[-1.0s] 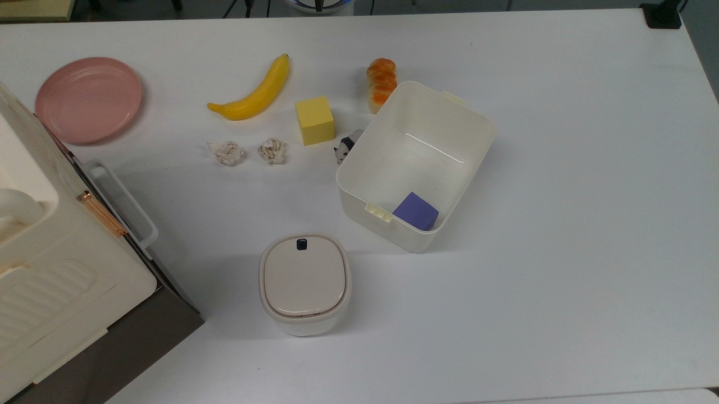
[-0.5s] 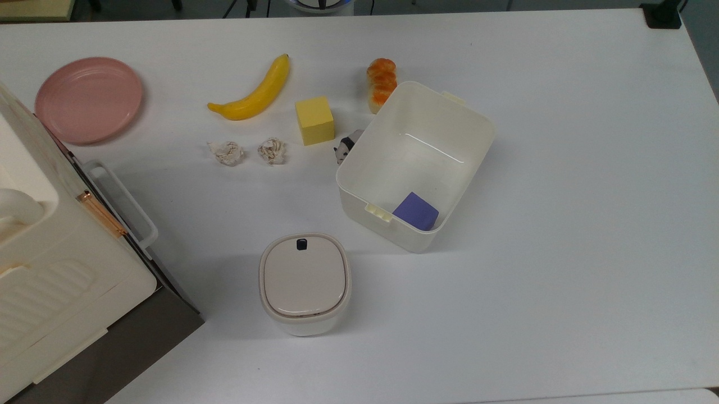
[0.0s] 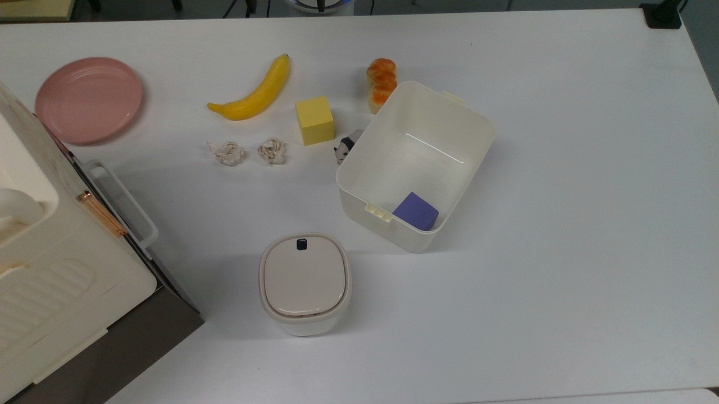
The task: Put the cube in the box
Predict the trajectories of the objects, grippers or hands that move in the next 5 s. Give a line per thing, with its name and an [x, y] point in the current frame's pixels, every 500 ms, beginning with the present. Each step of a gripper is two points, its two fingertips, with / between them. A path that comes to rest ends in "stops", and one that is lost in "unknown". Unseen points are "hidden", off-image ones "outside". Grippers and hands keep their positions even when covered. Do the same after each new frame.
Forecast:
yellow cube: [316, 120] [316, 120] [316, 120] [316, 120] [316, 120] [317, 125] [329, 122] [349, 110] [397, 107] [417, 141] [421, 175]
gripper: [256, 10]/[318, 8] [271, 44]/[326, 35] [296, 91]/[344, 80] [300, 109]/[346, 98] [297, 119]/[342, 109] [304, 124]/[330, 117] [297, 125]/[328, 121] [332, 105]/[365, 103] [380, 100]/[413, 98] [370, 90]/[429, 86] [363, 80]/[421, 77]

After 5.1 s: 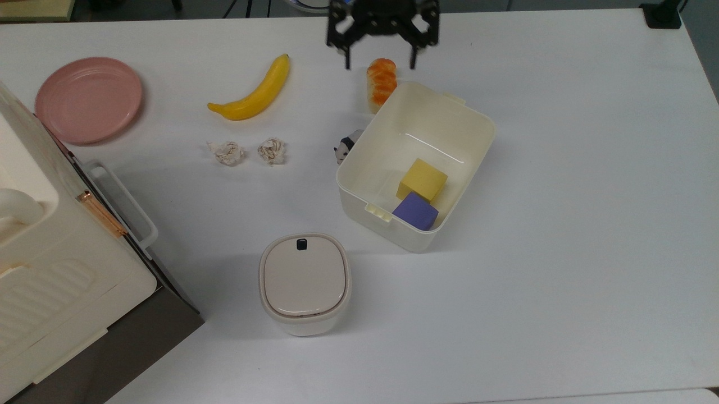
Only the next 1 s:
gripper: [349, 64]/[407, 63] [243, 13]/[306, 24] [246, 15]/[309, 26]

